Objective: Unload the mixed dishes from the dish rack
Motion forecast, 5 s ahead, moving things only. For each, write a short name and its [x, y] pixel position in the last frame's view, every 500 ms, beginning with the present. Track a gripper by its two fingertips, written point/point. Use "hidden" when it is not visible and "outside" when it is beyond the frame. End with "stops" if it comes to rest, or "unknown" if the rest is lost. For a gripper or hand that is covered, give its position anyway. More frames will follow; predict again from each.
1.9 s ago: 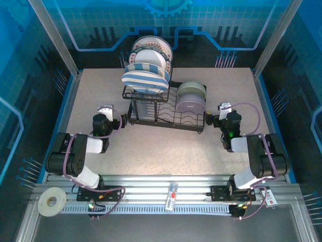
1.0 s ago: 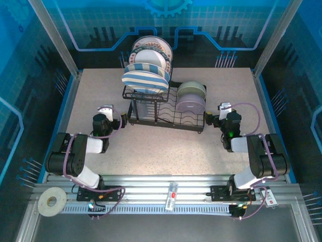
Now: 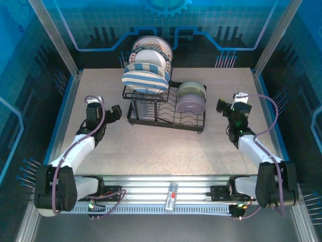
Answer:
black wire dish rack: [165, 105] [165, 105] [165, 105] [165, 105] [161, 105] [153, 106] [146, 107] [144, 107] stops
blue and white striped plate: [145, 83] [145, 83] [145, 83] [145, 83] [140, 83] [130, 84] [120, 85] [118, 85] [118, 85] [117, 84] [116, 83]
blue and white striped plate: [147, 75] [147, 75] [147, 75] [147, 75] [142, 76] [133, 77] [124, 78] [122, 78] stops
white plate with green rim: [150, 63] [150, 63] [150, 63] [150, 63] [145, 63] [137, 64] [128, 65] stops
orange patterned plate: [152, 52] [152, 52] [152, 52] [152, 52] [148, 53] [140, 54] [133, 56] [132, 56] [132, 56] [133, 56] [136, 56]
purple bowl: [191, 104] [191, 104] [191, 104] [191, 104] [186, 106] [179, 108] [171, 110] [170, 110] [170, 110] [168, 112] [166, 115]
green bowl: [192, 92] [192, 92] [192, 92] [192, 92] [188, 93] [181, 95] [174, 97] [173, 98] [173, 98] [173, 100] [172, 103]
translucent blue cup: [140, 107] [140, 107] [140, 107] [140, 107] [136, 108] [128, 108] [121, 108] [119, 108] [119, 108] [118, 107] [118, 105]
robot's left gripper: [99, 113]/[116, 108] [113, 122]/[126, 112] [122, 120]/[130, 114] [127, 120]/[130, 117] [128, 119]/[129, 118] [122, 118]/[123, 118] [108, 119]/[108, 119] [106, 119]/[106, 119] [106, 119]/[107, 119] [106, 119]/[107, 118] [105, 114]/[106, 114]
robot's right gripper: [223, 100]/[242, 104] [222, 105]/[235, 113] [215, 110]/[228, 117] [214, 109]/[227, 115] [210, 109]/[226, 114] [206, 111]/[223, 114] [204, 110]/[220, 113] [195, 89]/[207, 93] [189, 89]/[192, 90] [188, 91]/[190, 91] [191, 99]/[191, 99]

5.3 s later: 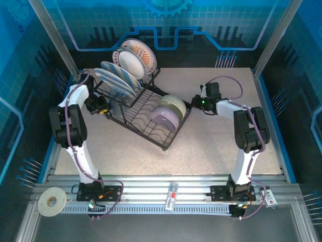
blue and white striped plate: [115, 82] [113, 78] [112, 76] [112, 76] [112, 76] [112, 76] [112, 76] [112, 76] [112, 76] [110, 76] [106, 75]
orange patterned plate: [138, 57] [145, 58] stops
purple bowl: [164, 118] [158, 124] [154, 126] stops
green bowl: [172, 107] [169, 115] [166, 118] stops
translucent blue cup: [118, 103] [119, 97] [118, 94] stops
robot's left gripper: [105, 112]/[106, 111] [106, 103]/[106, 103] [105, 101]/[108, 98] [88, 105]/[99, 92] [71, 106]/[82, 90] [93, 97]/[103, 84] [109, 84]/[118, 76] [111, 79]/[117, 73] [112, 77]/[115, 75] [112, 76]/[113, 75] [109, 76]/[109, 75]
robot's right gripper: [192, 103]/[192, 104] [190, 115]/[190, 115] [188, 120]/[189, 120] [195, 117]/[198, 118] [194, 103]/[209, 108] [197, 90]/[211, 96] [197, 84]/[211, 89] [195, 84]/[209, 89] [186, 82]/[201, 83] [171, 90]/[186, 83] [172, 88]/[188, 82]

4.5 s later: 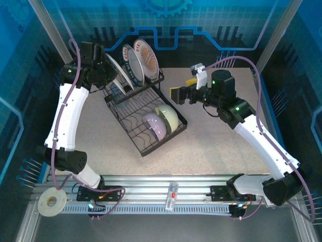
blue and white striped plate: [110, 76] [106, 75] [99, 73] [85, 57] [109, 27] [197, 32] [201, 48] [200, 62] [198, 68] stops
robot's left gripper: [112, 76]/[113, 75] [109, 76]/[109, 75] [100, 76]/[101, 76] [83, 65]/[83, 64] [108, 33]/[108, 33] [184, 51]/[185, 52] [192, 65]/[192, 66] [192, 76]/[192, 77] [189, 81]/[189, 81] [188, 83]/[188, 83] [188, 82]/[188, 84]
robot's right gripper: [171, 90]/[186, 83] [172, 88]/[188, 82] [173, 84]/[190, 78] [179, 74]/[197, 71] [196, 63]/[214, 68] [221, 56]/[236, 68] [232, 51]/[243, 64] [220, 58]/[228, 71] [215, 67]/[220, 75] [215, 70]/[218, 75] [216, 72]/[216, 73]

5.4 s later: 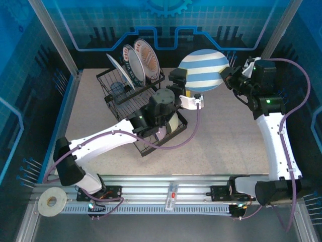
blue and white striped plate: [204, 70] [211, 75] [218, 81] [224, 86] [229, 91] [231, 85] stops
robot's left gripper: [186, 72]/[188, 91] [172, 69]/[183, 91] [130, 57]/[154, 70] [114, 68]/[136, 70] [115, 75]/[135, 73] [114, 77]/[133, 72] [113, 81]/[132, 75] [111, 83]/[129, 77] [111, 84]/[128, 76] [114, 75]/[124, 69] [115, 73]/[122, 69]
robot's right gripper: [221, 72]/[221, 73] [231, 76]/[231, 77] [233, 84]/[234, 85] [238, 91]/[238, 92] [239, 95]/[239, 96] [241, 90]/[241, 91] [239, 91]/[240, 94] [239, 86]/[241, 96] [238, 90]/[241, 104] [227, 94]/[232, 108] [209, 84]/[219, 93]

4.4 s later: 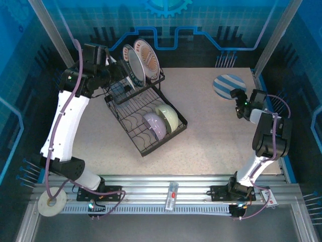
blue and white striped plate: [121, 72] [121, 72] [121, 72] [120, 71] [119, 71] [115, 65] [116, 51] [168, 42] [196, 54] [199, 78] [199, 89]
robot's left gripper: [113, 77]/[126, 70] [115, 73]/[122, 69] [116, 72]/[122, 68] [119, 67]/[120, 67] [119, 68]/[119, 67] [112, 64]/[113, 63] [110, 56]/[111, 55] [154, 45]/[155, 45] [203, 83]/[204, 84] [198, 99]/[198, 100] [195, 100]/[195, 101]
robot's right gripper: [231, 94]/[236, 108] [213, 87]/[222, 98] [195, 82]/[208, 86] [194, 85]/[206, 89] [193, 84]/[206, 87] [193, 81]/[206, 84] [198, 75]/[211, 80] [217, 68]/[227, 80] [240, 66]/[246, 83] [242, 69]/[247, 86] [221, 82]/[230, 95]

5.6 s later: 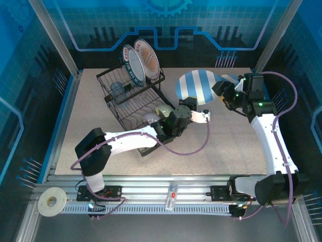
blue and white striped plate: [198, 88] [199, 89] [198, 90] [197, 91] [196, 92] [196, 92] [205, 87] [216, 81] [225, 77] [228, 81] [229, 83]
robot's left gripper: [195, 99]/[195, 99] [195, 100]/[195, 101] [195, 101]/[195, 102] [193, 102]/[193, 103] [193, 103]/[193, 103] [192, 102]/[192, 103] [191, 102]/[191, 102] [189, 85]/[196, 103] [153, 65]/[175, 78] [134, 79]/[154, 81] [134, 81]/[154, 82]
robot's right gripper: [214, 88]/[221, 97] [210, 90]/[215, 96] [211, 92]/[213, 95] [210, 93]/[213, 98] [210, 93]/[212, 98] [210, 94]/[212, 97] [210, 95]/[210, 95] [222, 92]/[222, 93] [238, 85]/[238, 85] [237, 90]/[237, 90] [239, 92]/[240, 92]

